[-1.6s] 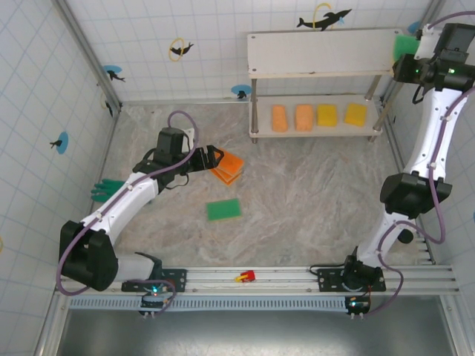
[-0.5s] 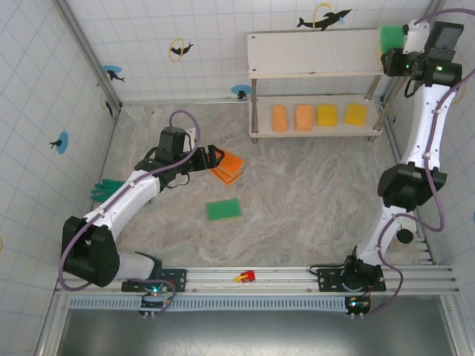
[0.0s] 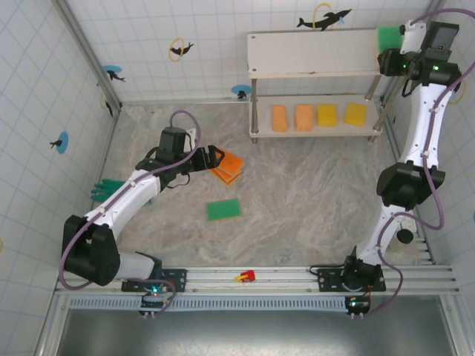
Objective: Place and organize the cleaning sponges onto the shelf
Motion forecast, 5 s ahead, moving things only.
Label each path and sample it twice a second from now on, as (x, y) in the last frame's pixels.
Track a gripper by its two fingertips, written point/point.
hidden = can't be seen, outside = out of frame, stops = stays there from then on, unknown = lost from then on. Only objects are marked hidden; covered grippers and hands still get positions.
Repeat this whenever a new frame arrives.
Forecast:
robot's left gripper: (202, 160)/(223, 155) (202, 159)/(223, 155) (202, 159)/(223, 155) (199, 159)/(220, 155) (198, 160)/(219, 154) (190, 166)/(212, 160) (182, 171)/(204, 164) (173, 177)/(194, 167) (170, 178)/(191, 168) stops
robot's right gripper: (379, 58)/(397, 57) (377, 58)/(398, 57) (376, 51)/(404, 51) (383, 46)/(419, 45) (285, 135)/(308, 114) (258, 193)/(271, 169) (243, 215)/(248, 188) (229, 223)/(226, 196) (229, 226)/(225, 201) (229, 223)/(227, 200) (229, 222)/(227, 199)

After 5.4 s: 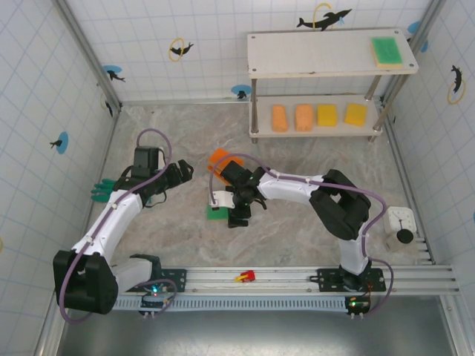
green and yellow sponge: (223, 211) (223, 210) (223, 210) (223, 210) (223, 210) (225, 209) (232, 202) (249, 176) (291, 126) (333, 75) (355, 50)
robot's right gripper: (230, 226)/(228, 202) (230, 222)/(229, 198) (227, 220)/(228, 196) (228, 223)/(230, 199) (229, 222)/(231, 202) (231, 217)/(232, 206) (238, 213)/(239, 208) (250, 184)/(252, 179) (290, 131)/(294, 126) (335, 73)/(344, 70) (353, 62)/(362, 61)

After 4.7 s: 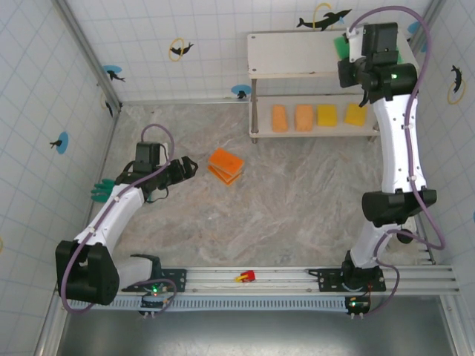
green and yellow sponge: (350, 55) (359, 47) (365, 41) (364, 40) (363, 40) (361, 43) (358, 46) (357, 49) stops
robot's right gripper: (347, 67)/(356, 65) (355, 57)/(364, 56) (356, 54)/(367, 54) (355, 52)/(367, 53) (353, 52)/(368, 53) (350, 53)/(368, 54) (348, 54)/(368, 54) (347, 56)/(368, 57) (341, 58)/(370, 58) (340, 58)/(370, 58) (348, 44)/(383, 44)

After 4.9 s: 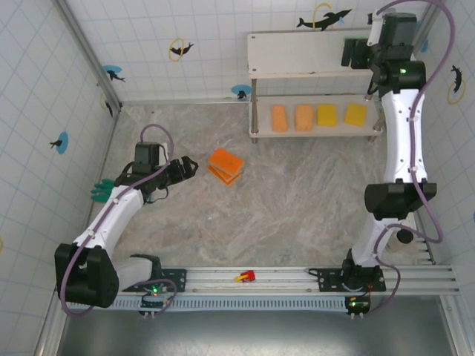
robot's right gripper: (347, 47)/(380, 47) (335, 55)/(369, 51) (279, 123)/(303, 106) (247, 157)/(263, 138) (235, 171)/(250, 154) (231, 171)/(246, 154) (226, 169)/(241, 153) (224, 173)/(239, 157) (225, 171)/(240, 156) (227, 169)/(239, 157) (228, 167)/(237, 159)

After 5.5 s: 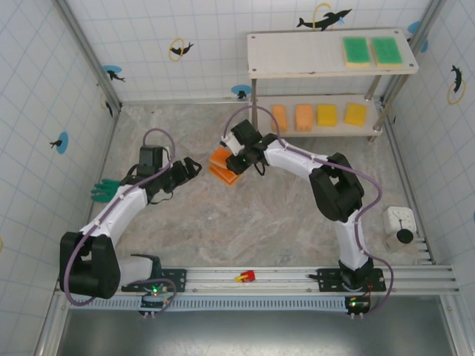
orange scouring sponge: (226, 160) (227, 156) (235, 142) (254, 114) (275, 86) (309, 62) (330, 42) (330, 35) (327, 37) stops
robot's right gripper: (229, 167)/(238, 159) (230, 163)/(239, 155) (236, 150)/(247, 143) (244, 129)/(256, 122) (272, 99)/(287, 95) (303, 74)/(320, 74) (325, 54)/(343, 57) (321, 45)/(339, 48) (320, 50)/(337, 54) stops

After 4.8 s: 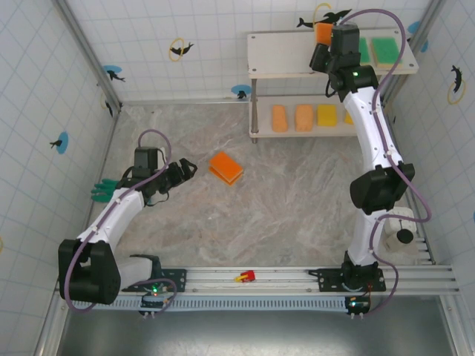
orange scouring sponge: (327, 40) (325, 41) (324, 45) (324, 50) stops
robot's right gripper: (317, 52)/(335, 56) (316, 52)/(336, 57) (313, 52)/(334, 58) (312, 54)/(335, 59) (313, 55)/(337, 58) (305, 49)/(338, 45) (268, 98)/(295, 77) (240, 163)/(256, 140) (226, 174)/(243, 156) (224, 179)/(241, 163) (224, 181)/(240, 166)

